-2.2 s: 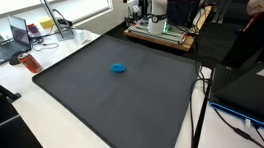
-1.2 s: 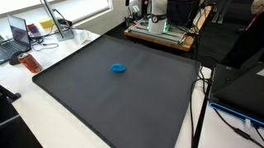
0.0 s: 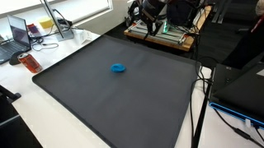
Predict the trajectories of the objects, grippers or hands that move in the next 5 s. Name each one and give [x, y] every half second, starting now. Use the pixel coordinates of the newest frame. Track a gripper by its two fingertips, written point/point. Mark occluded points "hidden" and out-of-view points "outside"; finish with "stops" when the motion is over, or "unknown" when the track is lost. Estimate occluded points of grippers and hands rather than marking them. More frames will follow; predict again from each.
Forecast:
gripper: [130, 25]/[144, 38] [137, 37]/[149, 51] [139, 43]/[150, 57] [138, 45]/[150, 59] [132, 54]/[145, 68] [124, 63]/[138, 76] [116, 67]/[130, 78] [109, 67]/[123, 77] [103, 65]/[115, 75] [98, 66]/[107, 75] [97, 65]/[105, 71]

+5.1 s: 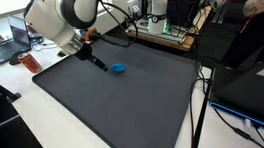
gripper: [98, 64]/[106, 70] [100, 60]/[107, 64] [105, 57]/[113, 60] [107, 52]/[116, 54] [110, 48]/[120, 50] [117, 46]/[128, 49] [122, 49]/[131, 53] [123, 50]/[131, 55] [122, 49]/[130, 55] [114, 45]/[121, 52] [115, 45]/[123, 52]

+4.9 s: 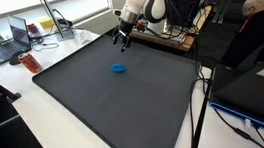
gripper: [115, 44]/[122, 52] [115, 45]/[123, 51] [114, 44]/[120, 50] [113, 43]/[115, 48] [108, 42]/[107, 45] [105, 44]/[106, 49] [105, 43]/[111, 52] [111, 47]/[121, 56] [111, 55]/[120, 65] [108, 59]/[116, 69] [111, 64]/[116, 70]

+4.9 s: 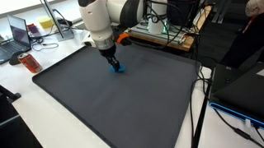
blue dough lump: [118, 68] [118, 68] [118, 68] [119, 71] [120, 73] [121, 76] stops
gripper: [110, 62]/[117, 70] [114, 65]/[116, 68] [115, 66]/[115, 66] [114, 60]/[114, 60] [113, 43]/[113, 44] [115, 26]/[115, 26] [116, 21]/[124, 25] [114, 20]/[129, 26] [117, 34]/[131, 42] [116, 45]/[130, 52] [119, 55]/[131, 65]

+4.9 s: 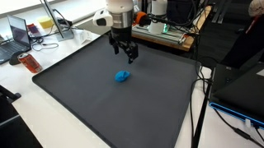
gripper: [117, 54]/[130, 63] [125, 60]/[137, 72] [130, 59]/[140, 74] [132, 60]/[140, 76] [129, 62]/[136, 79] [121, 64]/[128, 81] [114, 64]/[123, 80] [113, 67]/[122, 81] [108, 67]/[115, 81] [102, 66]/[110, 77] [101, 64]/[110, 72]

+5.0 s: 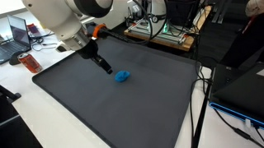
gripper: [101, 64]/[110, 72] [104, 59]/[114, 64] [107, 55]/[116, 54] [113, 52]/[123, 50] [118, 52]/[130, 52] [121, 52]/[134, 55] [126, 58]/[138, 62] [126, 60]/[138, 66] [124, 59]/[136, 66] [126, 61]/[137, 66] [129, 64]/[140, 69]

